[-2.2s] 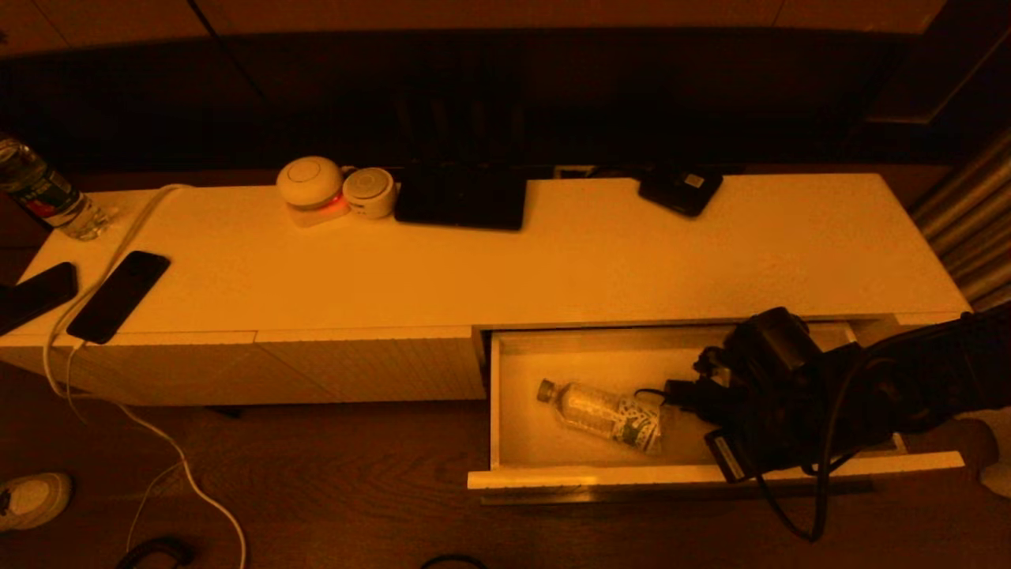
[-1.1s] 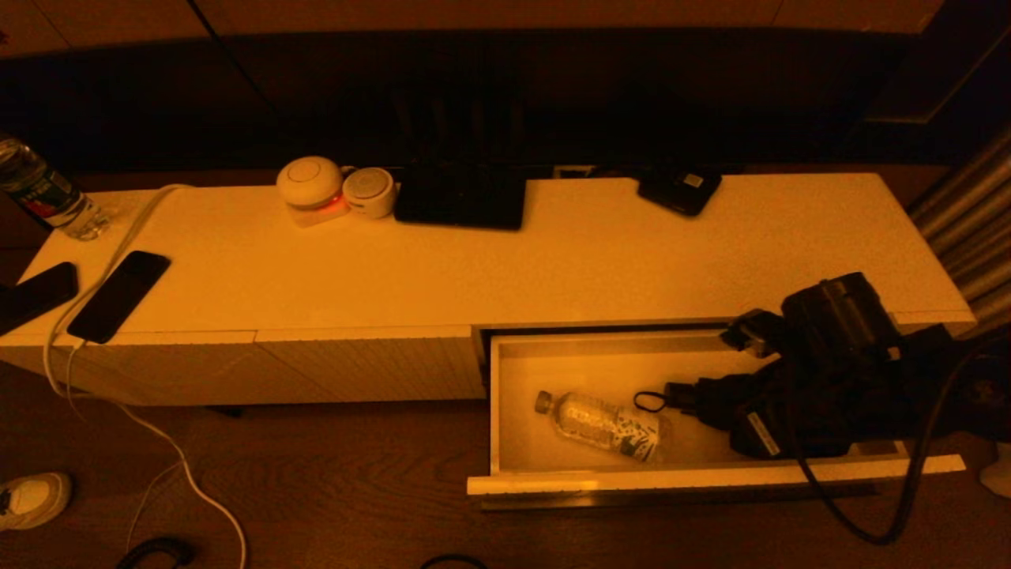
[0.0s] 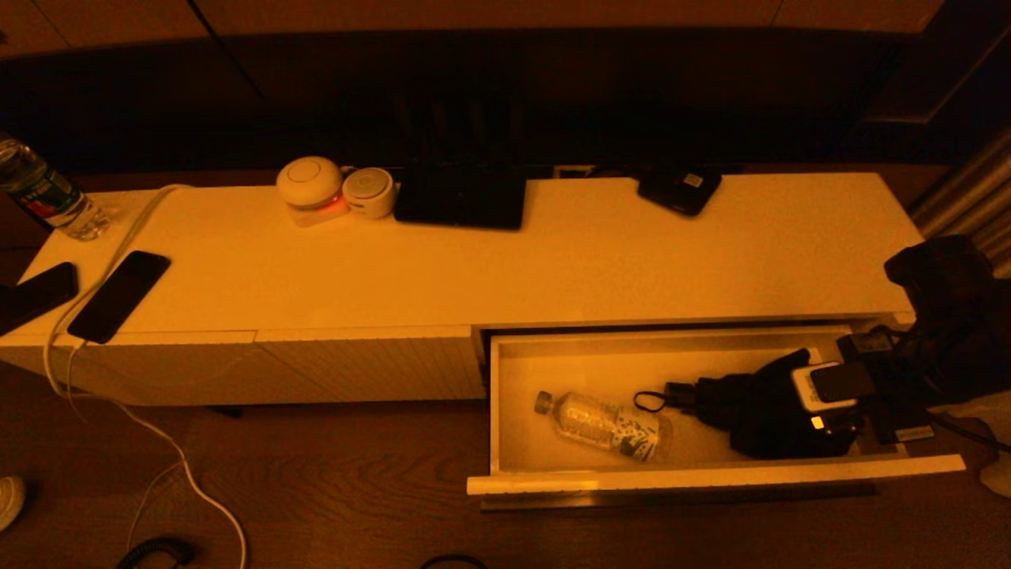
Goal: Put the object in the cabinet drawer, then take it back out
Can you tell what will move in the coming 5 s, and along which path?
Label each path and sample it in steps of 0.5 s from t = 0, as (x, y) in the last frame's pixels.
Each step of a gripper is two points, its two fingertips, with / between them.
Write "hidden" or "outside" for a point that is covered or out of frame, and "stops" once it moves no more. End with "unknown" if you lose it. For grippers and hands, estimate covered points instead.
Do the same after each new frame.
black folding umbrella: (768, 411) (768, 411) (768, 411) (768, 411) (768, 411) (768, 411) (768, 412) (768, 415) (772, 416) (792, 404) (832, 368)
robot's right gripper: (825, 406)/(823, 401) (823, 427)/(806, 377) (822, 434)/(799, 369) (812, 443)/(787, 375) (803, 443)/(778, 375) (799, 453)/(774, 385) (797, 451)/(776, 397) (789, 434)/(782, 417) (794, 427)/(792, 422) (815, 400)/(814, 396) (864, 368)/(863, 365)

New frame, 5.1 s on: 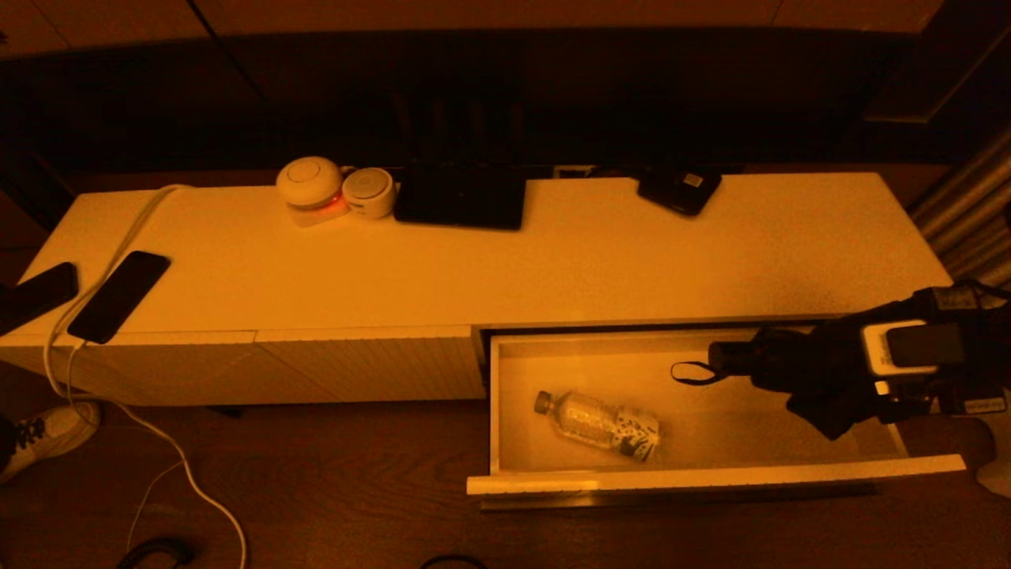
black folding umbrella: (837, 364) (867, 287) (837, 264) (806, 264) stops
robot's right gripper: (874, 361)/(873, 358) (914, 271)/(914, 268) (859, 252)/(859, 249) (831, 260)/(831, 256) (829, 269)/(837, 221) (865, 294)/(881, 218) (872, 400)/(870, 300) (806, 451)/(787, 352) (749, 464)/(727, 376) (720, 470)/(696, 386) (698, 467)/(678, 388)

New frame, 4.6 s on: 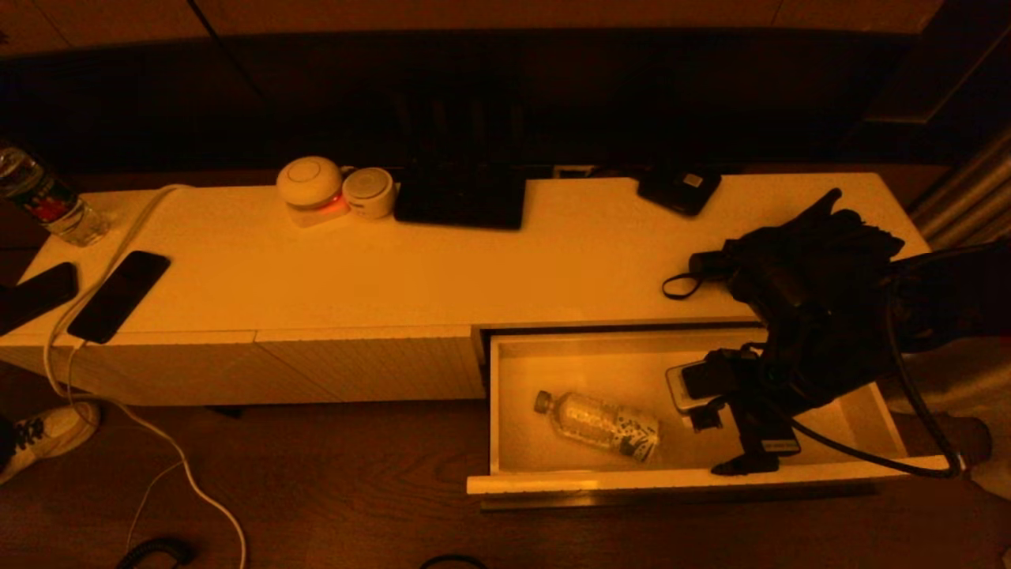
robot's right gripper: (715, 471)/(691, 387) (695, 465)/(675, 386) (701, 459)/(680, 380) (685, 463)/(664, 386) (668, 444)/(654, 371) (648, 448)/(639, 377) (634, 444)/(628, 374) (622, 434)/(619, 366) (614, 434)/(611, 366) (606, 426)/(604, 361) (598, 424)/(596, 359)

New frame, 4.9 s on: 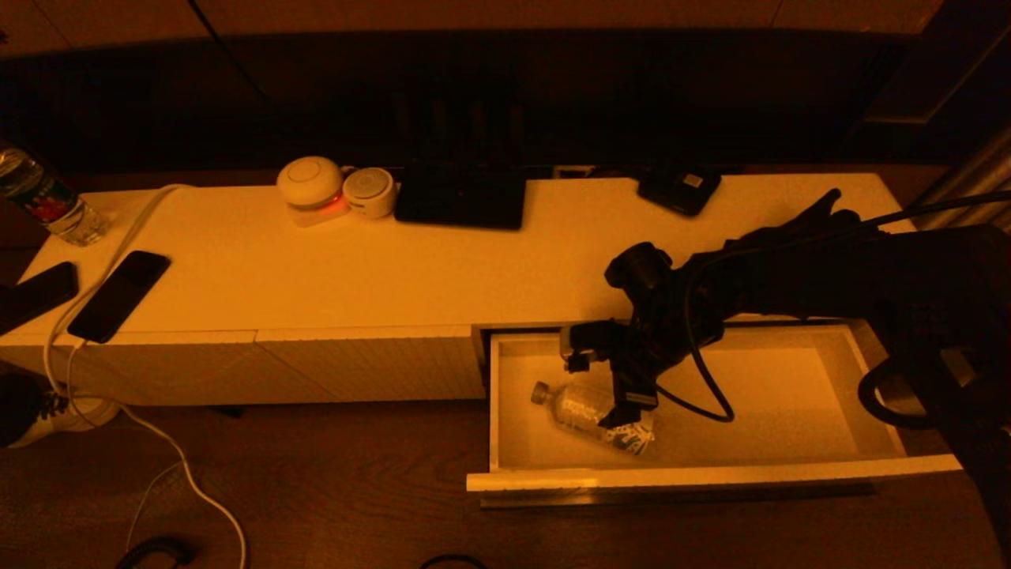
clear bottle with white label: (599, 417) (597, 414) (595, 410) (593, 408) (593, 410) (591, 407) (589, 405) (590, 403) (597, 397) (631, 383) (677, 341)
robot's right gripper: (600, 425)/(599, 360) (595, 426)/(594, 361) (593, 424)/(592, 359) (588, 427)/(587, 362) (587, 430)/(586, 366) (580, 417)/(580, 380) (577, 414)/(578, 383) (577, 414)/(578, 382) (581, 407)/(581, 375) (614, 396)/(613, 359) (664, 364)/(668, 321)

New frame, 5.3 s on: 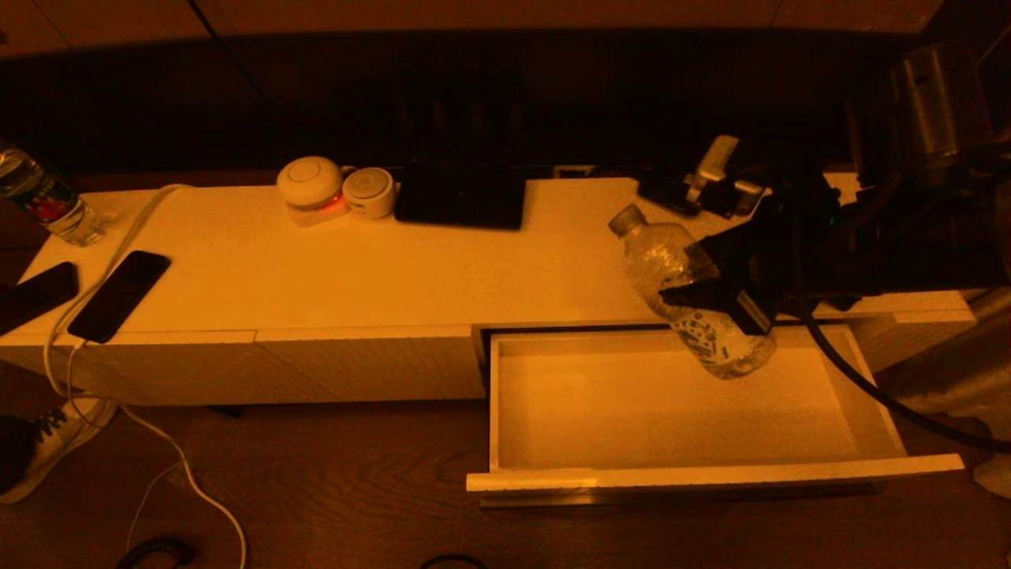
clear bottle with white label: (695, 294) (653, 222) (616, 169) (638, 169) (639, 181) (628, 195) stops
robot's right gripper: (665, 293)/(687, 256) (628, 209)/(668, 188) (599, 157)/(644, 151) (611, 156)/(652, 158) (615, 166)/(657, 168) (606, 188)/(645, 189) (592, 190)/(650, 190) (587, 179)/(661, 179) (615, 109)/(713, 111) (703, 20)/(838, 13) outside

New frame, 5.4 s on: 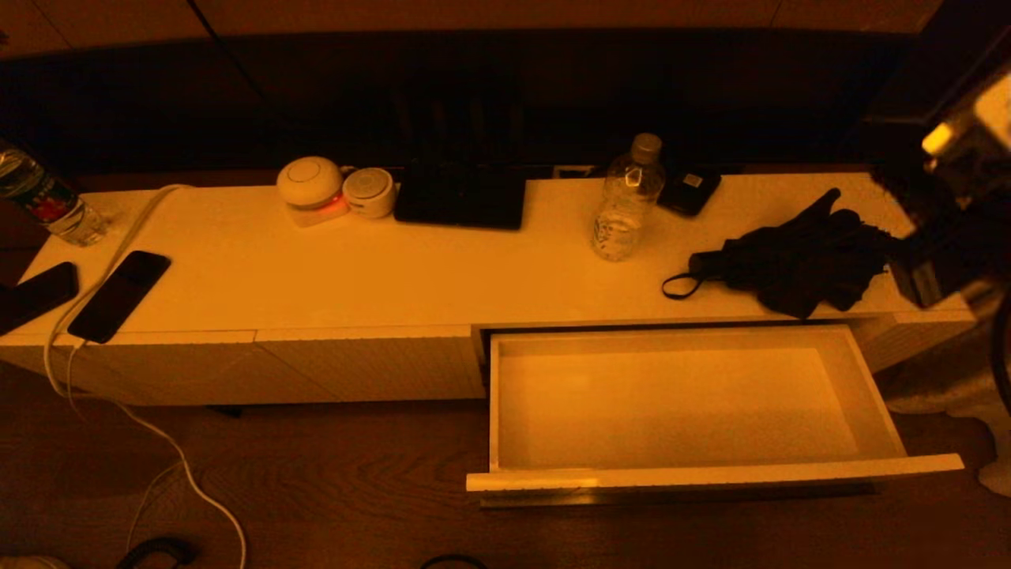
white cabinet drawer: (695, 413) (695, 413) (695, 413) (695, 413) (695, 413) (695, 410) (691, 394) (685, 367) (678, 341) (673, 326) (671, 319)
robot's right gripper: (868, 166)/(871, 164) (798, 402)/(798, 400) (753, 537)/(752, 534) outside (760, 563)/(760, 561) (745, 505)/(745, 503) (725, 466)/(725, 464) (706, 413)/(706, 411) (689, 385)/(689, 383) (680, 364)/(680, 362) (671, 349)/(672, 348)

